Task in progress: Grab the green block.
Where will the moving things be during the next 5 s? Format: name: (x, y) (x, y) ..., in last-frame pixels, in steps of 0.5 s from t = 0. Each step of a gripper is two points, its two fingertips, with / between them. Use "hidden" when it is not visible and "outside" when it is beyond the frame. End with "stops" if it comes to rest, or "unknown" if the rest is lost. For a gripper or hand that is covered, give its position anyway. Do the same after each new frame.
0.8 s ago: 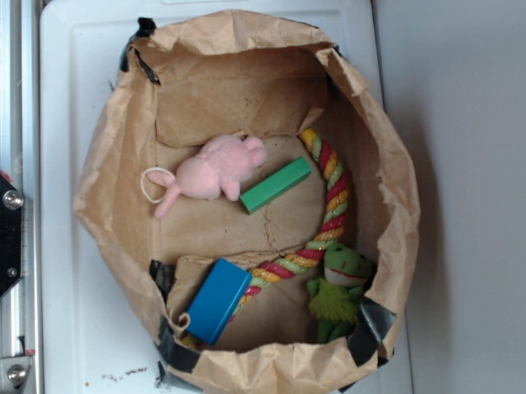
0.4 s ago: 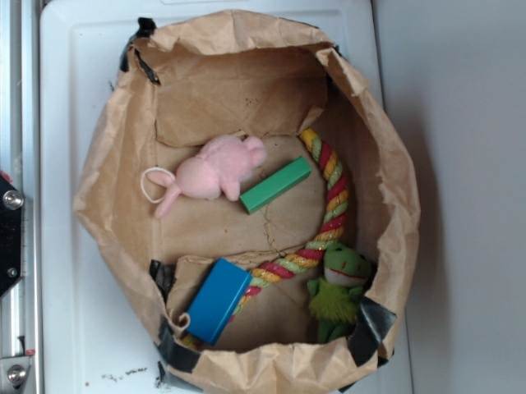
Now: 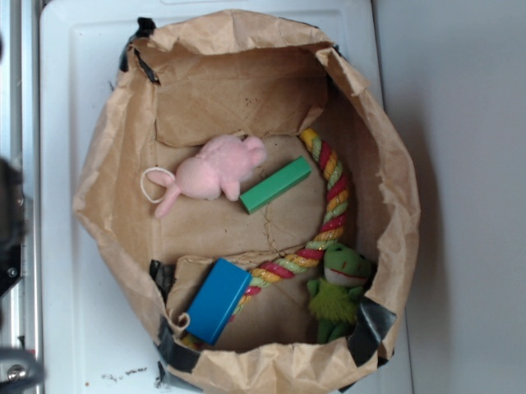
black gripper: outside outside (185, 129)/(171, 256) (234, 126)/(224, 239) (212, 149)/(204, 248) (169, 163)/(164, 264) (152, 156)/(151, 267) (148, 152)/(148, 267) (148, 152)/(148, 267) (197, 152)/(196, 250) (240, 149)/(237, 238)

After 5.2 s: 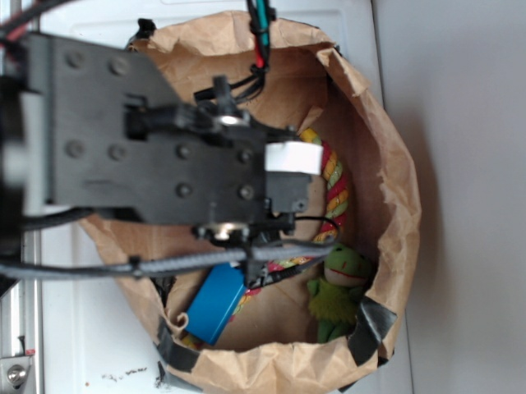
green block: hidden hidden hidden (275, 185) (275, 185) (275, 185) (275, 185) hidden hidden hidden (239, 195)
black gripper: (256, 148)/(252, 234) (285, 148)/(280, 225) (290, 148)/(286, 224) (300, 149)/(294, 222) (308, 151)/(300, 220) (299, 154)/(293, 219) (293, 160)/(288, 212) (286, 170)/(284, 204) (281, 181)/(283, 199) (275, 181)/(277, 200) (259, 181)/(263, 204)

